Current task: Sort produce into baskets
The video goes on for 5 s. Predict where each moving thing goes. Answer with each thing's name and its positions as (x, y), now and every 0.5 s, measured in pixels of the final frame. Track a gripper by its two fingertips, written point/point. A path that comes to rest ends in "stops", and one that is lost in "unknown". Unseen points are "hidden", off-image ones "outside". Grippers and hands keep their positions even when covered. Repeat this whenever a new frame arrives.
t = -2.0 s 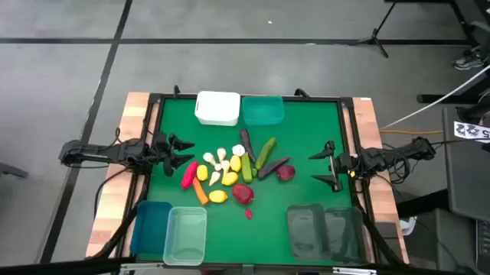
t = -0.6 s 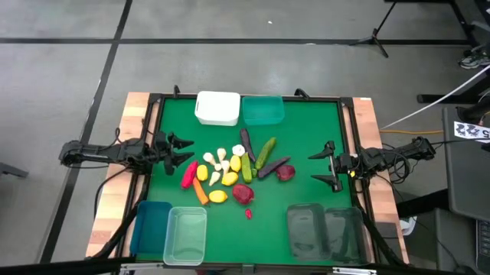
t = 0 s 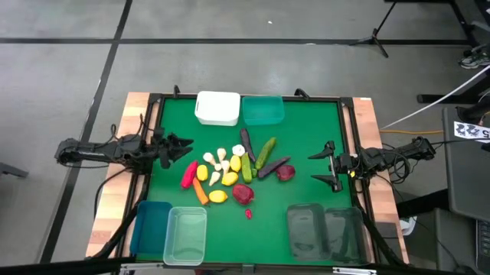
pink radish: (189, 175) (189, 175) (189, 175) (189, 175) (187, 176) (180, 178) (179, 179) (179, 179) (179, 179) (182, 179) (185, 180)
robot's left gripper: (194, 143)/(193, 150) (200, 155)/(195, 167) (178, 152)/(187, 163) (182, 160)/(193, 169) (182, 169)/(193, 177) (183, 168)/(192, 178) (180, 170)/(182, 184) (178, 172)/(178, 185) (179, 170)/(181, 184) (179, 175)/(181, 182) (187, 178)/(190, 183)

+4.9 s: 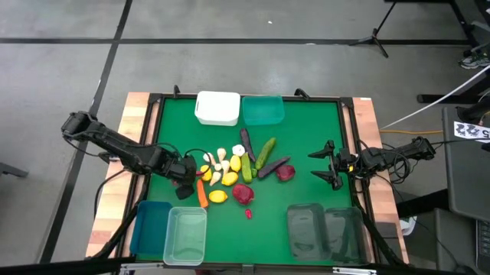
pink radish: (186, 178) (178, 186) (157, 214) (158, 217) (158, 221) (160, 224) stops
robot's left gripper: (188, 176)/(190, 182) (176, 186)/(181, 189) (152, 215)/(159, 216) (152, 219)/(158, 222) (149, 219)/(156, 223) (156, 210)/(165, 218) (186, 178)/(196, 185) (206, 177)/(203, 191) (204, 190)/(192, 198) (207, 183)/(195, 188) (207, 191)/(194, 195)

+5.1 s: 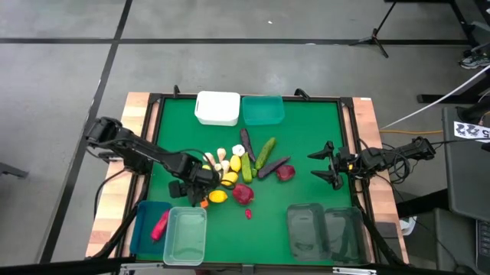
orange carrot: (201, 193) (202, 193) (207, 189) (208, 185) (197, 187) (168, 210) (152, 217) (151, 218) (149, 223) (145, 228) (145, 228)
yellow lemon: (218, 196) (218, 196) (222, 194) (227, 191) stops
robot's left gripper: (207, 192)/(194, 195) (208, 193)/(196, 195) (206, 187)/(203, 189) (216, 169)/(213, 173) (194, 179)/(195, 184) (161, 214)/(163, 218) (144, 223)/(149, 225) (146, 223)/(151, 225) (144, 222)/(152, 227) (167, 194)/(176, 202) (201, 157)/(207, 168)

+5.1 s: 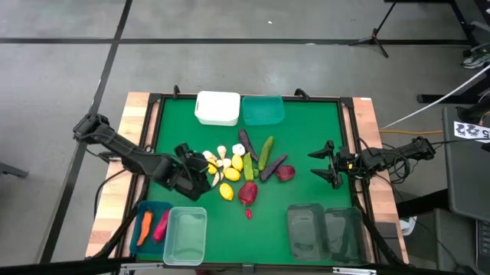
yellow lemon: (211, 166) (211, 166) (211, 166) (211, 165) (213, 161) (215, 157) (217, 154) (219, 150) (213, 177) (202, 207) (186, 225)
robot's left gripper: (203, 157)/(209, 167) (211, 160)/(214, 171) (211, 159)/(213, 170) (214, 162)/(214, 174) (215, 159)/(216, 169) (214, 160)/(215, 168) (216, 160)/(217, 166) (221, 147)/(224, 153) (221, 156)/(222, 162) (205, 205)/(201, 211) (189, 221)/(187, 227)

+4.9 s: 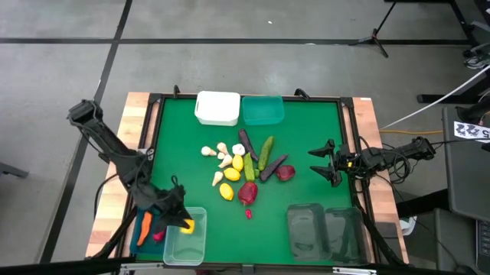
yellow lemon: (187, 226) (184, 222) (188, 234) (189, 239) (190, 233) (190, 224) (191, 215) (192, 214) hidden hidden hidden
yellow lemon: (227, 192) (227, 192) (227, 192) (227, 192) (227, 192) (227, 192) (227, 192) (230, 190) hidden (195, 226) (195, 231)
clear plastic basket: (185, 236) (185, 236) (185, 236) (185, 236) (186, 233) (186, 227) (187, 222) stops
robot's left gripper: (191, 222)/(189, 227) (188, 219)/(187, 225) (186, 223)/(187, 232) (209, 200)/(207, 215) (230, 184)/(225, 198) (233, 188)/(227, 200) (233, 188)/(227, 200) (235, 188)/(231, 197) (218, 196)/(215, 206) (197, 219)/(197, 231) (191, 215)/(192, 232)

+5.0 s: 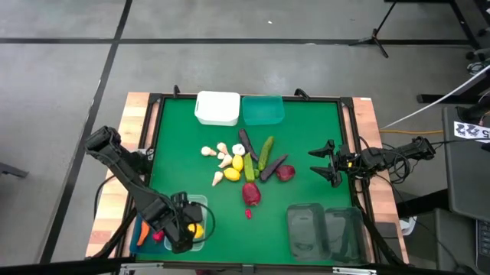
yellow lemon: (232, 174) hidden (232, 174) (232, 174) (233, 174) (237, 174) (216, 196) (188, 219) (181, 218) (180, 238) (180, 238)
robot's left gripper: (191, 215)/(192, 232) (229, 174)/(228, 191) (235, 167)/(231, 181) (237, 166)/(234, 181) (234, 170)/(232, 181) (237, 171)/(236, 181) (217, 193)/(215, 204) (185, 218)/(184, 228) (177, 214)/(179, 227) (196, 192)/(199, 207) (230, 143)/(235, 158)

